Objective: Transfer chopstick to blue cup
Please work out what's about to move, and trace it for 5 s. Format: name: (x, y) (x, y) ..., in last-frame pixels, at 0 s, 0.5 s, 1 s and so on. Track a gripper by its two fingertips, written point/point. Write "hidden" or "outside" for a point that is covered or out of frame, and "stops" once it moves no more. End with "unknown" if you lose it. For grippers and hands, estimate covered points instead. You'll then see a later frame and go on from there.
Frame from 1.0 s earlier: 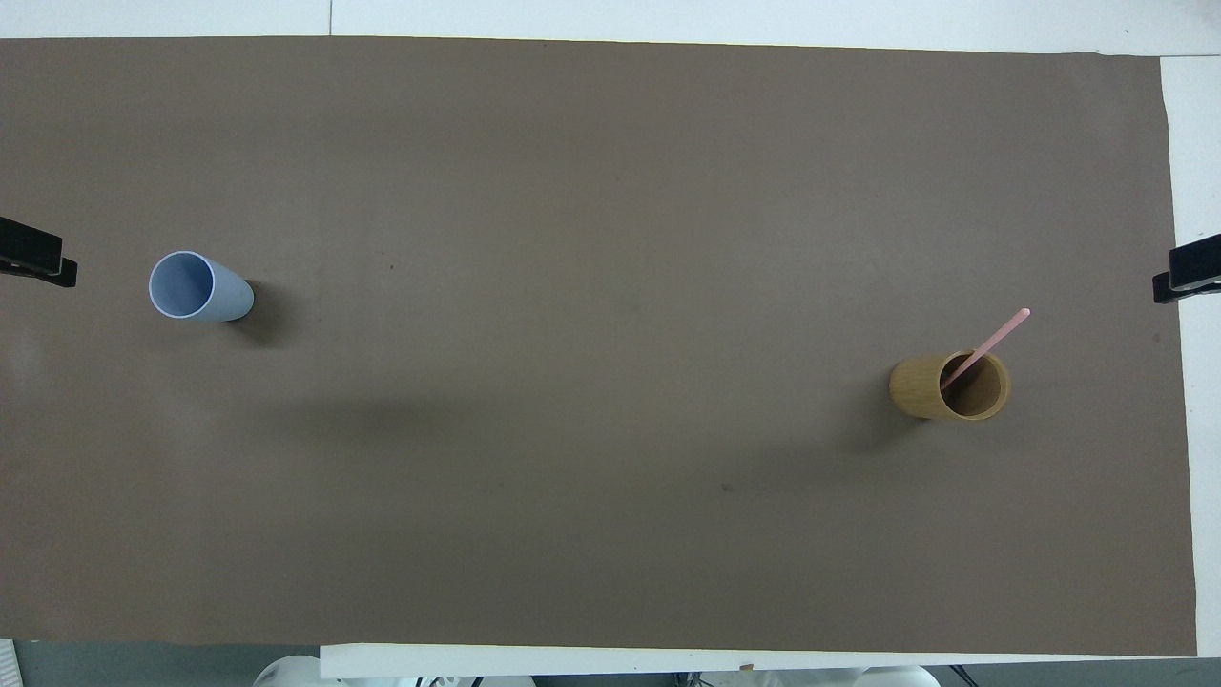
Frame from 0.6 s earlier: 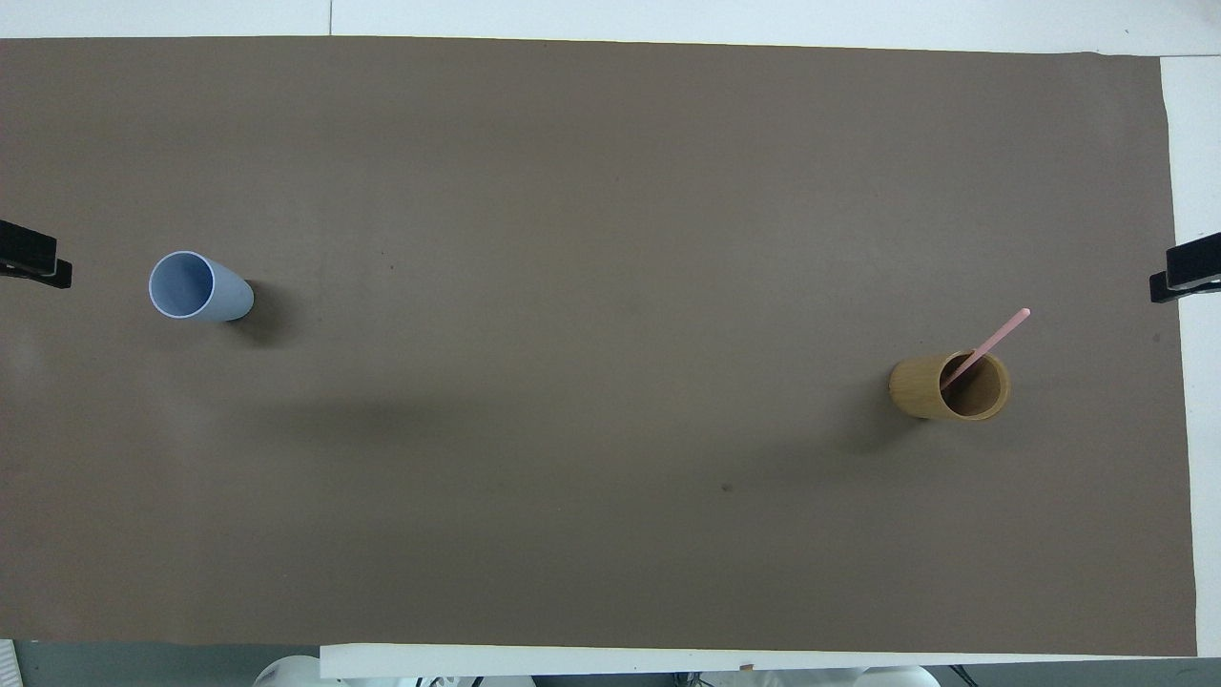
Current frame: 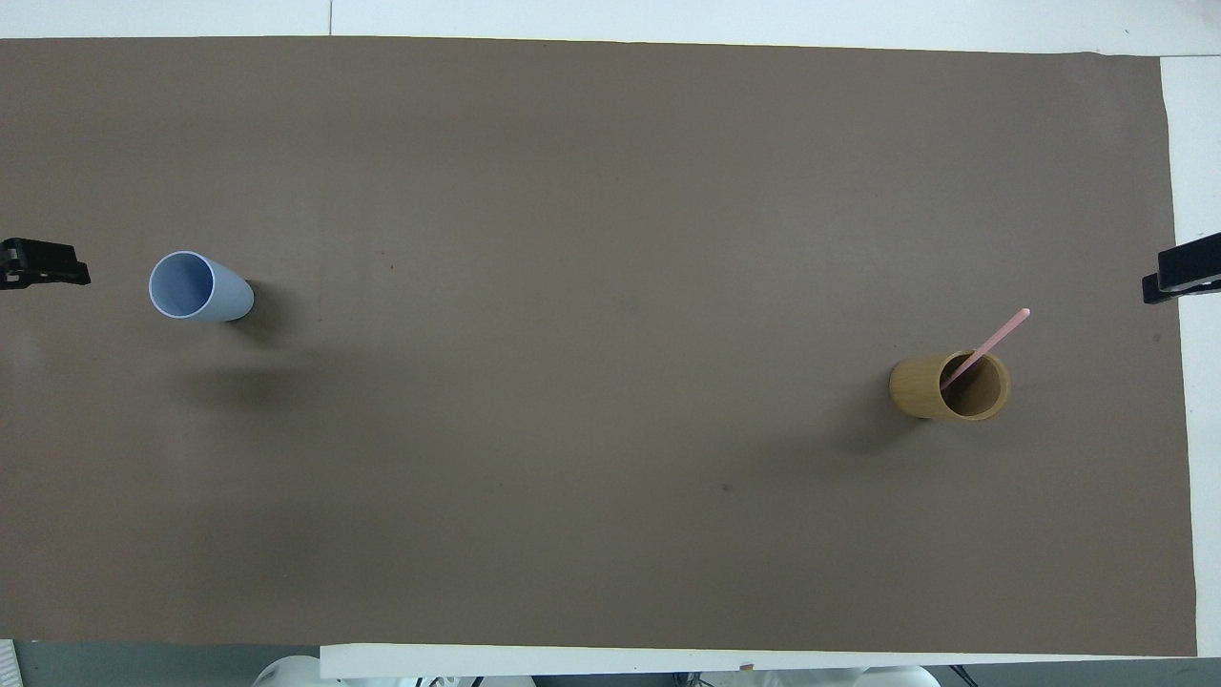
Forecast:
blue cup: (200, 288) (202, 288) (218, 283) (337, 282) (460, 307) stops
pink chopstick: (981, 355) (981, 355) (981, 355) (981, 355) (981, 355) (981, 355) (981, 355) (982, 355) (1001, 355) (990, 320) (744, 300)
robot's left gripper: (73, 272)/outside (169, 279)/(100, 297) (187, 289)/(174, 292) (323, 276)/(320, 277) (439, 316)/(433, 316) (432, 271)/(372, 286) (210, 223)/(119, 245) (50, 234)/outside (63, 234)/outside stops
robot's right gripper: outside/(1151, 290) outside/(1121, 303) (1188, 304)/(1090, 304) (1114, 300)/(1032, 303) (1001, 296)/(945, 301) (1032, 313)/(979, 324) (1022, 327)/(974, 338) (1006, 334)/(986, 339) (1013, 333)/(1005, 335) (1105, 277)/(1094, 281) (756, 271)/(745, 272)

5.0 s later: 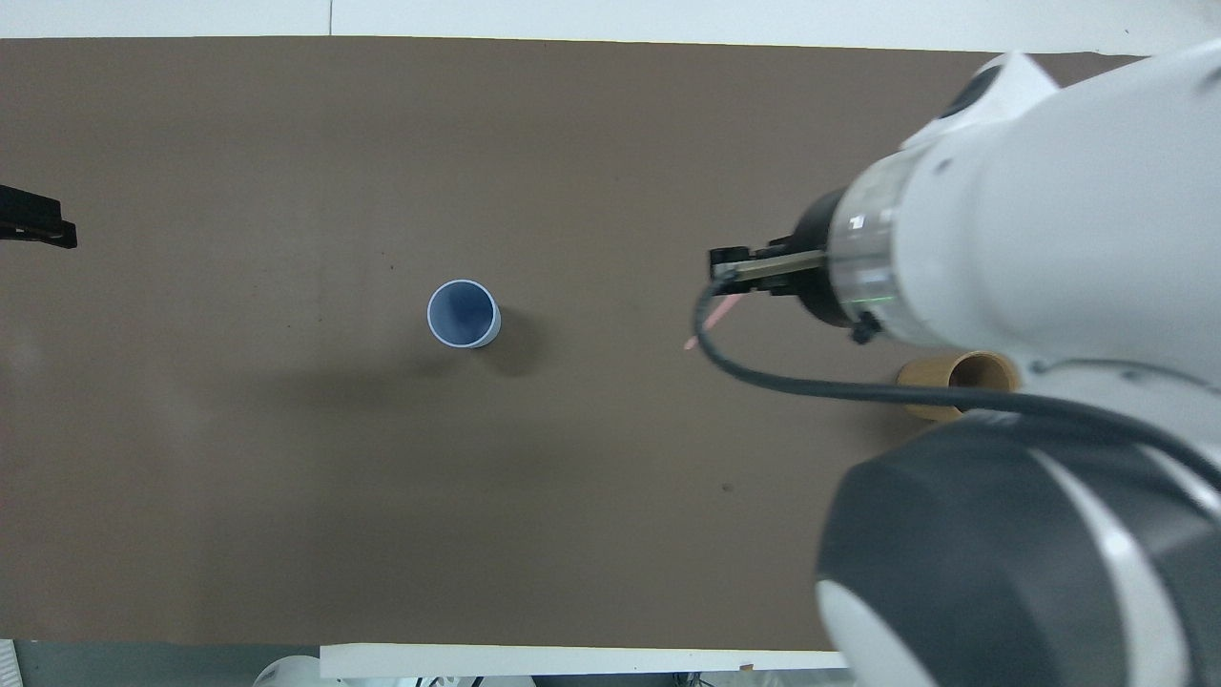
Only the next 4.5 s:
pink chopstick: (736, 300) hidden hidden hidden hidden (496, 317) stops
robot's right gripper: (745, 272)/(734, 273) (492, 331)/(481, 330) (483, 286)/(472, 285) (493, 282)/(483, 281) (520, 286)/(465, 280) (702, 235)/(596, 225) (1103, 286)/(974, 285) outside/(1146, 307) outside/(1184, 330) outside/(1195, 319)

